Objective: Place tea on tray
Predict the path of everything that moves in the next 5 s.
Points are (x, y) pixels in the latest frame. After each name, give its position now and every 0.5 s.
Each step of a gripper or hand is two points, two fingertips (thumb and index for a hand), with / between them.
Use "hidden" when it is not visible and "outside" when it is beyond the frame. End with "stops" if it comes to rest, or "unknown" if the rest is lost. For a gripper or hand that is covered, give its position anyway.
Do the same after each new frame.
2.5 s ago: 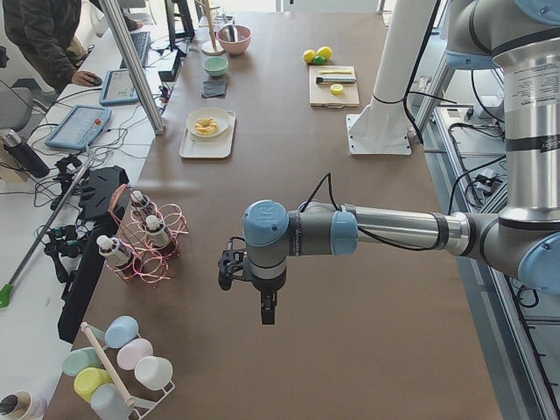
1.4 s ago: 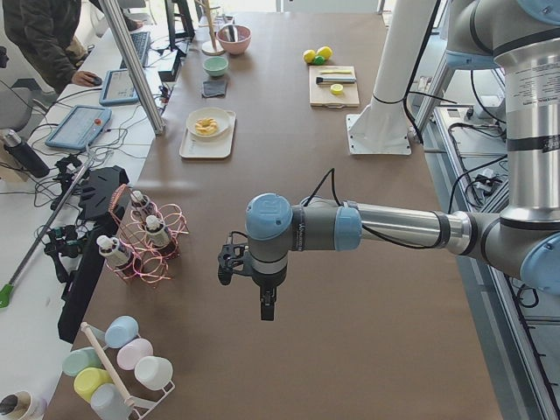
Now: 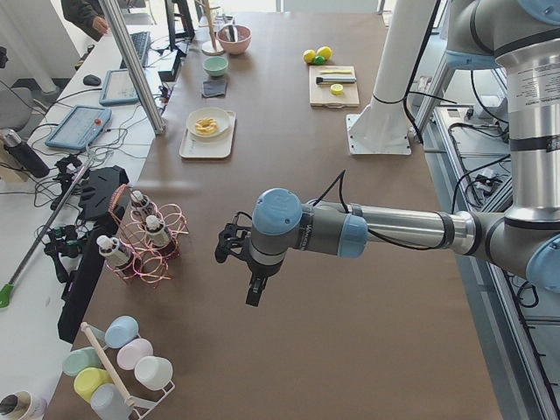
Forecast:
tea bottle with white cap: (161, 238) (161, 238) (161, 238) (161, 238) (161, 238) (161, 238) (161, 238) (161, 238) (161, 236) (161, 223) (160, 210)
human hand: (107, 26)/(107, 34) (96, 51)/(93, 59) (90, 67)/(88, 75) (92, 71)/(95, 77) (94, 74)/(100, 79) (94, 74)/(100, 78) (96, 51)/(101, 56) (99, 28)/(103, 33) (101, 9)/(104, 14) outside outside
robot's left gripper: (253, 300)/(264, 268) (233, 281)/(247, 251) (212, 262)/(227, 233) (181, 236)/(198, 209) (159, 225)/(175, 200) (154, 228)/(169, 206) (147, 231)/(162, 210) (146, 231)/(160, 210) (148, 230)/(157, 217) (146, 222)/(151, 214) (136, 206)/(142, 197)
robot's right gripper: outside outside outside (261, 2)/outside (257, 4)/outside (254, 3)/outside stops

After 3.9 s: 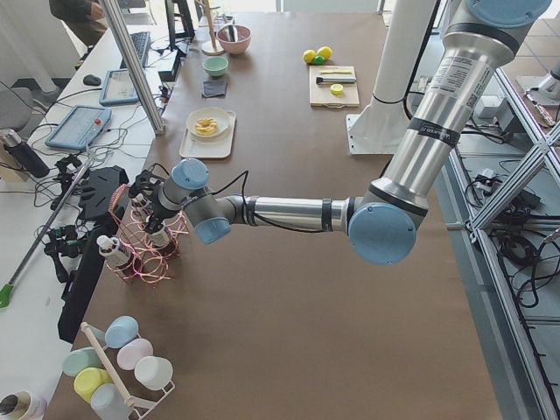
tea bottle with white cap: (161, 238) (161, 225) (160, 212) (168, 192) (191, 162) (230, 137) (252, 128) (269, 123) (280, 120) stops
robot's left gripper: (148, 230)/(157, 216) (148, 224)/(153, 216) (136, 209)/(141, 200) (153, 174)/(159, 164) (196, 129)/(203, 121) (226, 115)/(233, 110) (257, 104)/(263, 100) (275, 101)/(280, 98) (276, 103)/(282, 100) (276, 102)/(282, 99) (269, 100)/(283, 91)

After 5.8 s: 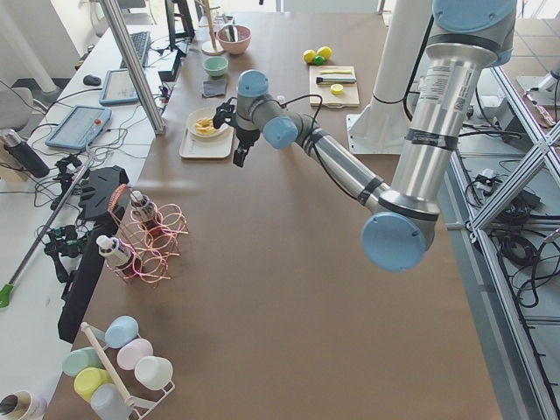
tea bottle with white cap: (281, 122) (281, 122) (281, 122) (281, 122) (281, 122) (281, 122) (281, 122) (281, 122) (281, 122) (262, 119) (240, 116)
robot's left gripper: (241, 163)/(252, 145) (242, 250)/(253, 226) (247, 285)/(261, 259) (252, 294)/(264, 267) stops
robot's right gripper: (259, 9)/(252, 4) (261, 15)/(251, 11) (262, 39)/(250, 35) (275, 73)/(262, 68) (291, 95)/(277, 87) (294, 103)/(280, 95) (288, 107)/(276, 98) (283, 107)/(272, 98) (281, 107)/(273, 100) (276, 104)/(272, 100) (252, 92)/(248, 88)

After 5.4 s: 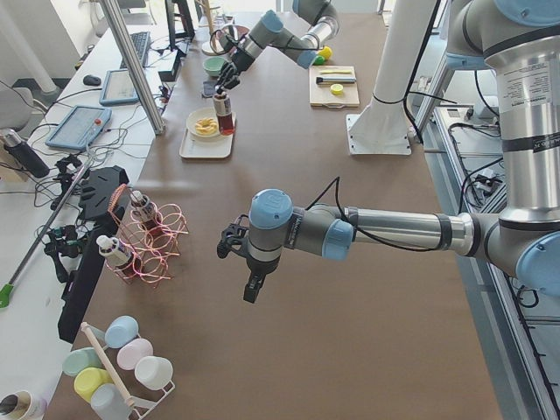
tea bottle with white cap: (224, 114) (207, 122) (204, 127) (207, 131) stops
robot's left gripper: (252, 298)/(265, 271) (252, 298)/(264, 270) (251, 298)/(264, 270) (251, 298)/(264, 270) (250, 297)/(263, 269) (250, 296)/(263, 269) (256, 296)/(268, 268) (280, 309)/(288, 279) (278, 301)/(286, 271) (280, 296)/(288, 266) (285, 313)/(292, 283)
robot's right gripper: (221, 96)/(218, 92) (196, 108)/(195, 103) (196, 114)/(195, 109) (201, 118)/(199, 113) (201, 118)/(200, 113) (201, 115)/(199, 104) (208, 92)/(207, 84) (235, 47)/(237, 40) (267, 31)/(266, 22) (292, 18)/(290, 10) (295, 13)/(295, 5)

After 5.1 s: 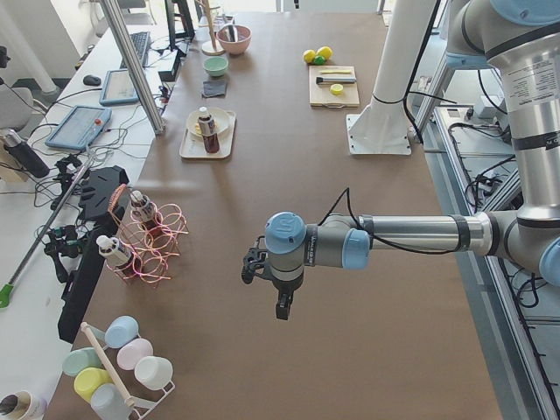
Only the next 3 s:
robot's left gripper: (285, 314)/(292, 284) (286, 315)/(293, 285) (290, 319)/(296, 288) (290, 319)/(296, 289) (292, 321)/(297, 291) stops
robot's right gripper: (295, 13)/(295, 4) (296, 9)/(296, 0) (297, 3)/outside stops

